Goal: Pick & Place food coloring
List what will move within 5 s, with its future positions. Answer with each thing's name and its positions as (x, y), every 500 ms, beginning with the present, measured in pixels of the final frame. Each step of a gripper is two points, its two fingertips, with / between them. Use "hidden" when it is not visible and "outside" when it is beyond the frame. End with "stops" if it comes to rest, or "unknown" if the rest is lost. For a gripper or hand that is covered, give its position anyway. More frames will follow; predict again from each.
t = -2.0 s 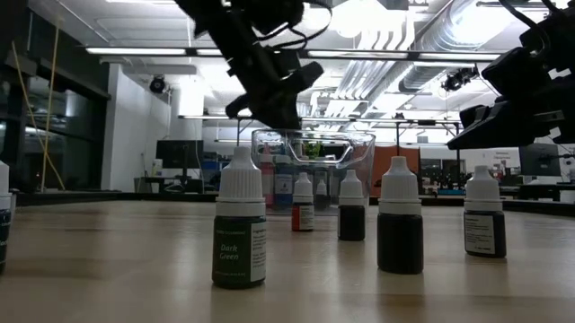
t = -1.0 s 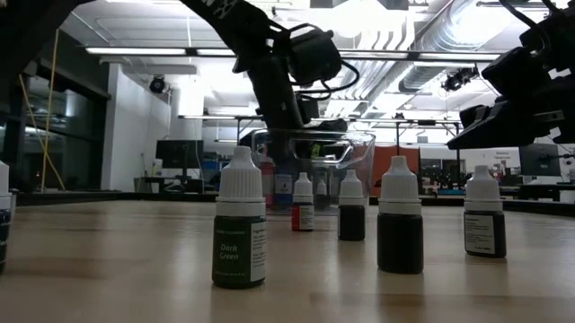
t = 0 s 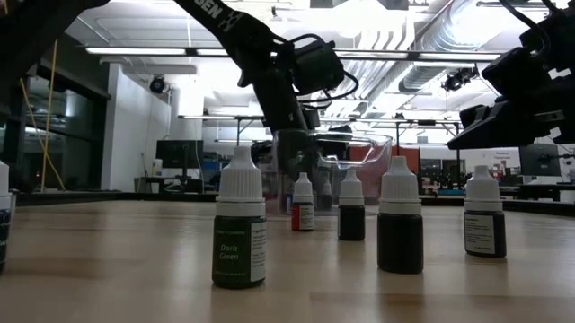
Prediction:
left gripper: (314, 185)/(294, 184) (320, 158)/(304, 159) (327, 131)/(313, 133) (284, 99)/(280, 97) (208, 64)/(218, 53) (187, 85)/(216, 93) (207, 138)/(243, 137) (222, 167)/(247, 162) (226, 188)/(246, 182) (228, 197)/(244, 191) (236, 184)/(247, 179)

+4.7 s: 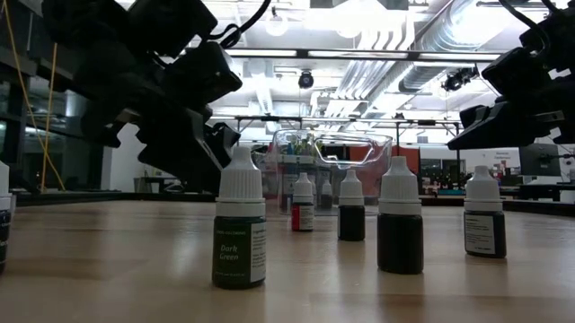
brown food coloring bottle: hidden hidden hidden (264, 106) (262, 78) (271, 88) (277, 116) (284, 145) (303, 171) (312, 188) (313, 191)
left gripper: (229, 197)/(243, 193) (240, 175)/(251, 170) (251, 153)/(258, 147) (257, 101)/(263, 93) (260, 73)/(261, 70) (273, 82)/(266, 84) (280, 110)/(271, 112) (287, 138)/(277, 141) (306, 162)/(296, 165) (316, 178)/(306, 179) (316, 180)/(305, 181)

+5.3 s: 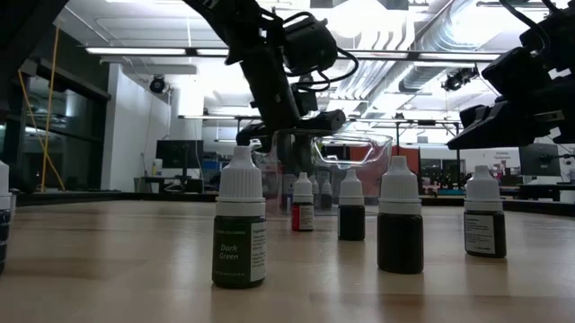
left gripper: (319, 180)/(301, 181) (315, 166)/(298, 166) (330, 124)/(316, 126) (347, 63)/(337, 74) (354, 53)/(347, 63) (371, 102)/(365, 107) (385, 155)/(378, 159) (389, 180)/(380, 181) (392, 189)/(380, 189) (395, 189)/(382, 189) (396, 187)/(382, 187)

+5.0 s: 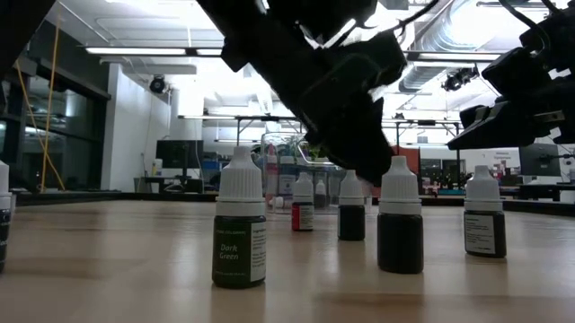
dark food coloring bottle: hidden hidden hidden hidden hidden (311, 103) (317, 127) (324, 157) (331, 180) (336, 192) (336, 194)
left gripper: (396, 187)/(382, 187) (394, 194)/(382, 194) (393, 193)/(383, 193) (385, 185)/(377, 185) (354, 144)/(345, 147) (322, 104)/(313, 108) (321, 119)/(312, 123) (328, 148)/(318, 152) (335, 171)/(325, 173) (341, 180)/(329, 182) (331, 157)/(316, 161)

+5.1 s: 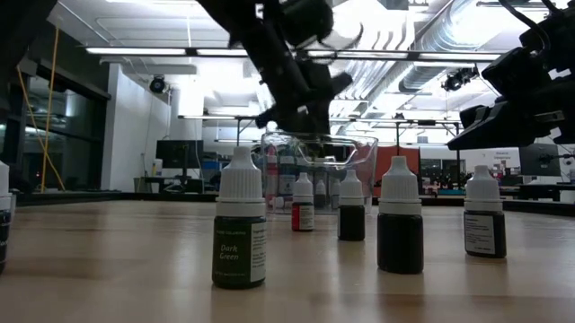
left gripper: (328, 151)/(314, 156) (337, 93)/(325, 100) (294, 80)/(289, 70) (257, 79)/(255, 57) (251, 110)/(254, 90) (280, 160)/(293, 150) (287, 190)/(297, 179) (291, 197)/(300, 185) (295, 204)/(303, 192) (297, 207)/(304, 195) (302, 202)/(311, 193)

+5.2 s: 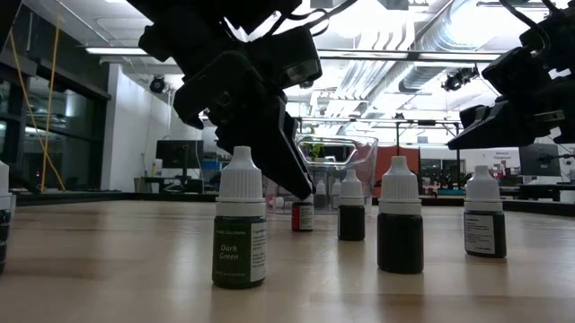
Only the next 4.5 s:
red food coloring bottle: (303, 203) (303, 203) (305, 203) (330, 179) (340, 119) (318, 93) (305, 123) (305, 146) (305, 168) (305, 182)
left gripper: (305, 200)/(314, 192) (305, 200)/(314, 192) (305, 200)/(311, 192) (331, 174)/(335, 166) (341, 111)/(343, 105) (321, 86)/(315, 84) (309, 116)/(301, 119) (309, 138)/(301, 140) (309, 159)/(300, 161) (309, 171)/(300, 174)

